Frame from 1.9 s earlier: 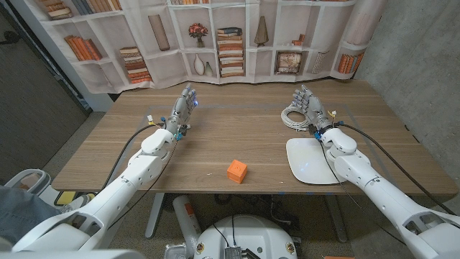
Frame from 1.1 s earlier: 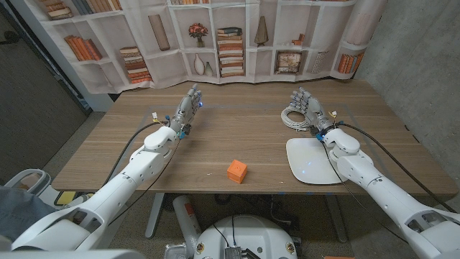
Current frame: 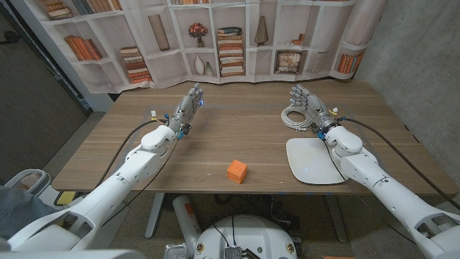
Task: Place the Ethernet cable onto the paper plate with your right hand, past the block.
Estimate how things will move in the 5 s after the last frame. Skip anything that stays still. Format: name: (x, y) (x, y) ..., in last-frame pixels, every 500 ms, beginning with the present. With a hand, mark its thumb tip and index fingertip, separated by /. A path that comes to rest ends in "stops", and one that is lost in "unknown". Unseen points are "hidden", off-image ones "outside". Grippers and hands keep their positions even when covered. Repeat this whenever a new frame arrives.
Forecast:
right hand: (293, 89)/(298, 85) (293, 88)/(298, 85) (293, 88)/(296, 86) (293, 88)/(295, 86) (293, 90)/(294, 86) (293, 90)/(292, 86) (293, 91)/(290, 86) stops

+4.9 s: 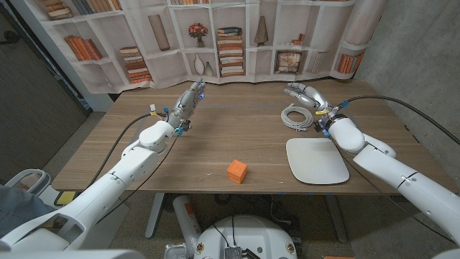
right hand: (285, 90)/(287, 84) (283, 91)/(287, 84) (282, 94)/(287, 85) (282, 94)/(287, 85) (282, 97)/(286, 86) (281, 99)/(284, 88) (281, 103)/(283, 89) (281, 106)/(283, 91) (282, 108)/(284, 95) (282, 110)/(285, 97) (282, 112)/(285, 99)

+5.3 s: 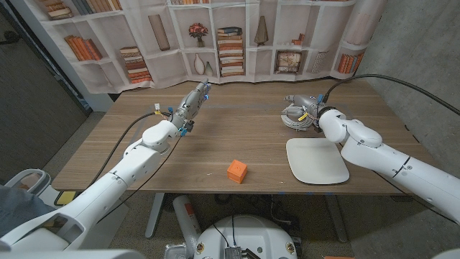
right hand: (282, 112)/(285, 99) (282, 113)/(286, 100) (281, 114)/(288, 102) (282, 116)/(289, 104) (283, 117)/(290, 106) (285, 118)/(291, 107) (286, 118)/(292, 109) (287, 119)/(291, 111) (288, 120)/(291, 112) stops

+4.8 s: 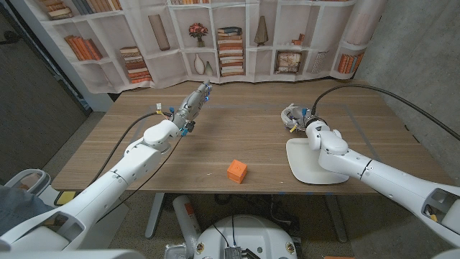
coiled white Ethernet cable: (297, 118) (298, 118) (298, 118) (298, 118) (299, 116) (298, 113) (296, 110) (295, 109) (295, 108) (297, 110) (299, 111)

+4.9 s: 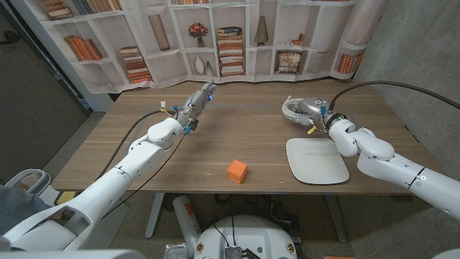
coiled white Ethernet cable: (298, 111) (300, 113) (302, 114) (305, 116) (307, 119) (310, 122) (311, 125) (313, 128) (315, 130) (317, 134) (317, 139)
left hand: (213, 87)/(213, 80) (214, 86)/(214, 80) (215, 86)/(215, 80) (217, 86)/(217, 80) (218, 86)/(218, 80) (220, 86)/(220, 79) (221, 86)/(221, 78) stops
right hand: (297, 119)/(295, 110) (299, 121)/(298, 112) (302, 124)/(300, 115) (304, 126)/(302, 117) (307, 129)/(305, 120) (310, 132)/(308, 123) (311, 136)/(310, 126) (314, 140)/(312, 129) (316, 143)/(315, 132) (318, 148)/(316, 136) (318, 154)/(316, 141)

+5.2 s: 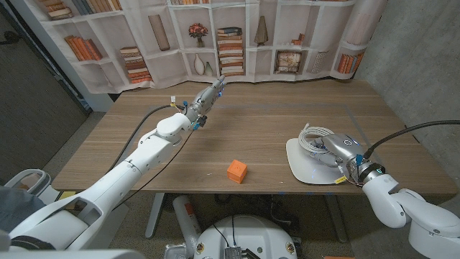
coiled white Ethernet cable: (316, 141) (315, 144) (315, 147) (317, 150) (317, 152) (316, 153) (317, 154) (318, 156) stops
right hand: (317, 156)/(316, 143) (316, 160)/(314, 147) (316, 163)/(314, 150) (316, 165)/(315, 153) (315, 166)/(315, 155) (314, 167)/(315, 156) (313, 168)/(315, 158) (310, 169)/(314, 159) (308, 169)/(313, 159) (312, 167)/(310, 155) (313, 163)/(306, 151)

